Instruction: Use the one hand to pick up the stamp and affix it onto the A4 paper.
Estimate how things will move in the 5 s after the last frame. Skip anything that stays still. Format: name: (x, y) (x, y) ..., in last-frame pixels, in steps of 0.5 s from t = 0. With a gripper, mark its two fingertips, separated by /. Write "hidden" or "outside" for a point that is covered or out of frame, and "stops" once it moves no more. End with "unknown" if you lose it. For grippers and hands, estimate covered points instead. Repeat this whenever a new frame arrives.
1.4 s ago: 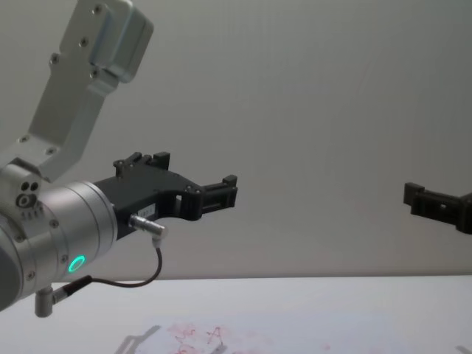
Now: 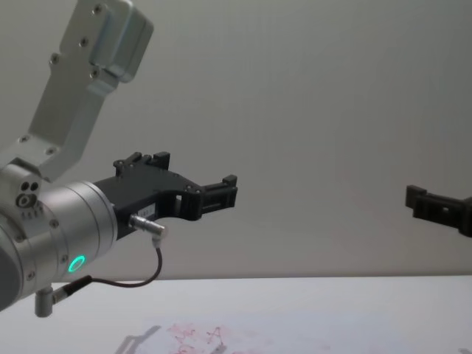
wooden block stamp: hidden hidden hidden hidden hidden hidden hidden hidden hidden (459, 285) (402, 298)
right gripper: (412, 195)/(471, 173) outside outside outside outside outside outside outside outside (457, 291)/(471, 286) (397, 304)/(415, 299)

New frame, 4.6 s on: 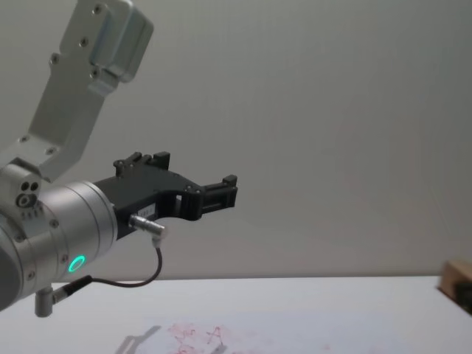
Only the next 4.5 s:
wooden block stamp: (459, 285) (388, 301) (358, 329) (360, 347) (345, 316) (367, 253) (433, 249) hidden hidden hidden
right gripper: (457, 291)/(471, 286) (382, 308)/(401, 302) (350, 334)/(370, 330) (351, 351)/(372, 350) (336, 322)/(357, 319) (361, 257)/(380, 253) outside outside outside outside

